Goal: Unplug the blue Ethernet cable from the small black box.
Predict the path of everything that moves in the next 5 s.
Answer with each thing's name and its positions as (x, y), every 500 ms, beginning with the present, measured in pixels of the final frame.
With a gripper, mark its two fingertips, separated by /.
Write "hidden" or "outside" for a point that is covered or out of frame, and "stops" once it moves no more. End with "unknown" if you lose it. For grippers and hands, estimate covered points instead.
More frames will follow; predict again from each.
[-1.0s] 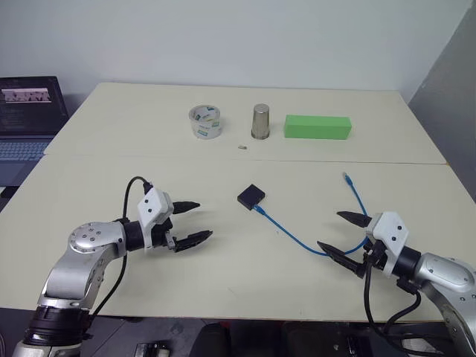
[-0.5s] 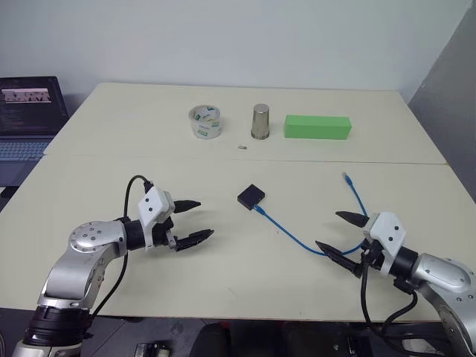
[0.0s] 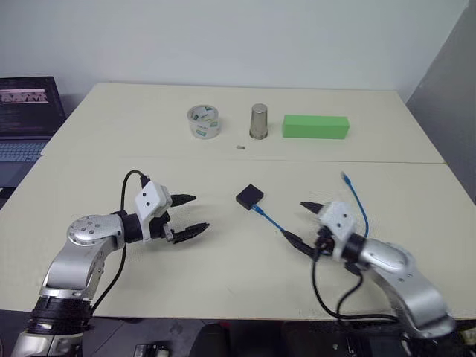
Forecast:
small black box: (249, 197) (248, 197) (248, 197) (257, 193) (242, 202) (242, 203) (243, 206) (249, 208) stops
blue Ethernet cable: (320, 225) (318, 225) (318, 225) (336, 216) (328, 216) (328, 216) (329, 217) (332, 218) stops
left gripper: (196, 197)/(210, 225) (202, 195)/(213, 223) (205, 196)/(216, 222) (219, 195)/(231, 212) (241, 196)/(245, 214) (243, 201)/(245, 210) (245, 204)/(246, 210) (252, 206)/(251, 212) stops
right gripper: (300, 203)/(280, 230) (274, 202)/(258, 219) (262, 210)/(258, 214) (279, 202)/(277, 207) (266, 206)/(266, 211) (263, 206)/(263, 217) (263, 208)/(262, 227) (271, 210)/(264, 231) (270, 207)/(264, 224) (269, 208)/(263, 223) (268, 217)/(264, 224)

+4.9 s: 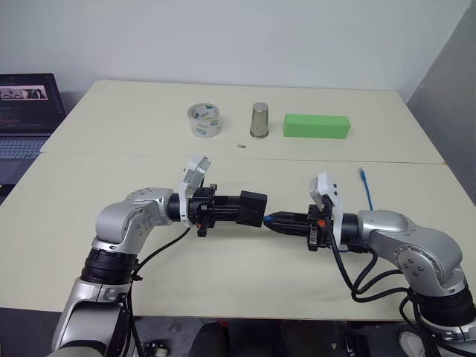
small black box: (251, 209) (252, 214) (253, 219) (252, 219) (252, 217) (252, 216) (252, 216) (242, 215) (244, 201) (205, 171) (194, 170)
blue Ethernet cable: (332, 219) (333, 222) (333, 224) (333, 224) (333, 223) (333, 222) (333, 222) (346, 220) (365, 210) stops
left gripper: (254, 206)/(253, 212) (254, 211)/(253, 217) (254, 217)/(253, 223) (253, 216)/(252, 222) (254, 214)/(253, 220) (254, 213)/(253, 219) (254, 213)/(252, 219) (246, 213)/(245, 219) (248, 199)/(249, 204) (207, 167)/(211, 170) (192, 168)/(203, 173)
right gripper: (267, 216)/(263, 222) (270, 221)/(266, 229) (273, 226)/(268, 236) (273, 225)/(268, 238) (270, 221)/(266, 232) (269, 221)/(266, 229) (268, 222)/(265, 228) (286, 210)/(284, 214) (321, 180)/(311, 187) (293, 181)/(282, 201) (284, 184)/(273, 206)

